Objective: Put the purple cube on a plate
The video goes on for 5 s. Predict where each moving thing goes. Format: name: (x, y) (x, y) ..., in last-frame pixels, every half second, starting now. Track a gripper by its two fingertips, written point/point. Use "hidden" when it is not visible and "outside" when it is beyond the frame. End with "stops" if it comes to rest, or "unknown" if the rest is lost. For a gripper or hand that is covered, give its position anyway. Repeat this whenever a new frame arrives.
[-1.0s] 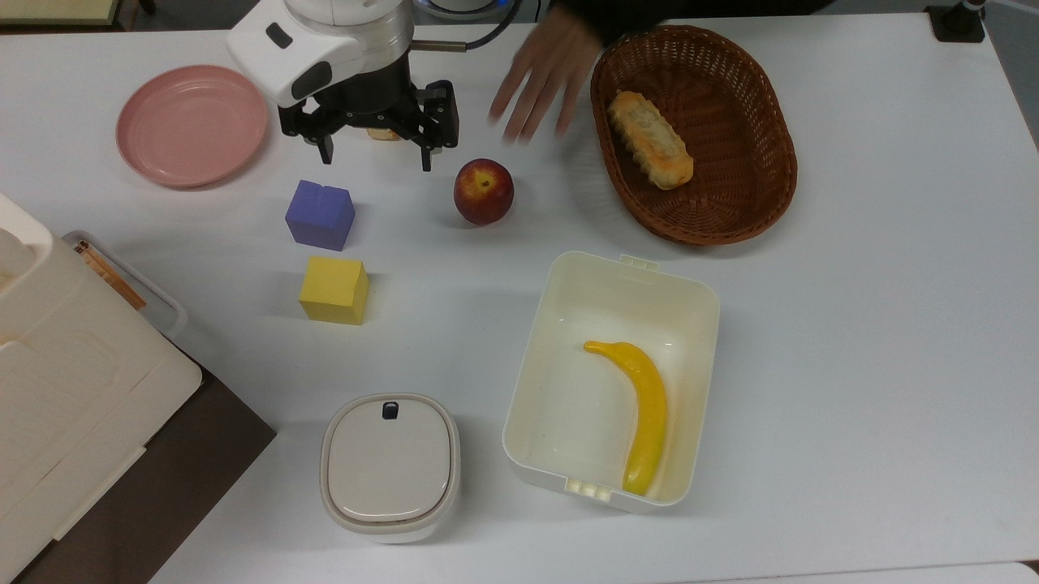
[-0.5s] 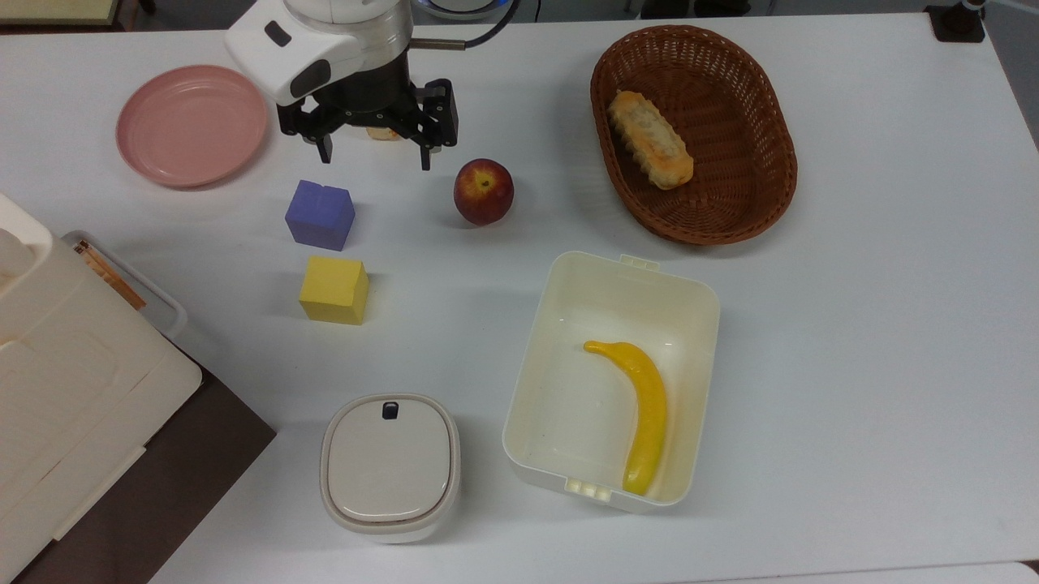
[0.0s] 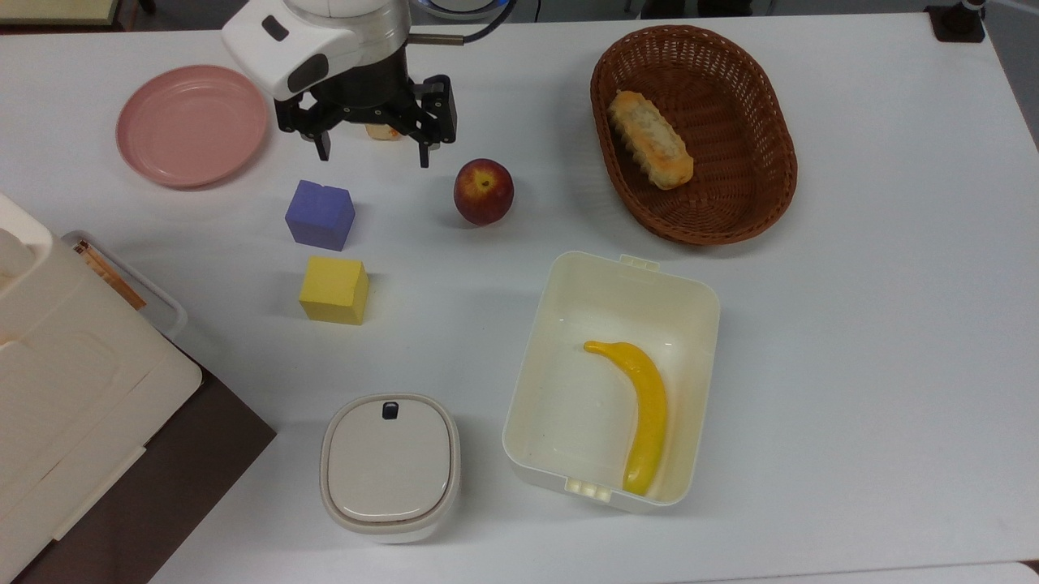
purple cube: (320, 216) (320, 216) (320, 216) (320, 216) (320, 216) (320, 216) (319, 215) (316, 213) (280, 179) (215, 112) (200, 90)
gripper: (328, 151)/(419, 157) (328, 151)/(420, 156) (337, 155)/(427, 159) (259, 142)/(347, 155) (240, 132)/(317, 149) (269, 166)/(338, 181) (283, 192)/(350, 205) (300, 204)/(342, 211) (257, 163)/(305, 171) (190, 98)/(239, 102) (179, 78)/(222, 77)

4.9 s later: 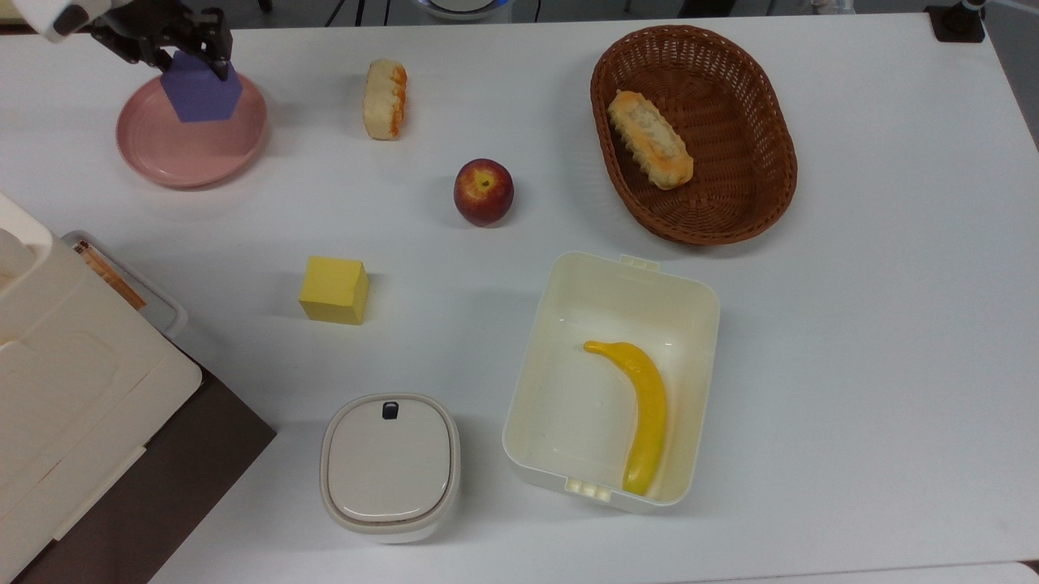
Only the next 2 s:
purple cube: (201, 86) (189, 117) (179, 143) stops
gripper: (179, 76)/(223, 75) (168, 107)/(209, 106) (137, 107)/(211, 105) (194, 98)/(278, 91) (279, 103)/(369, 100)

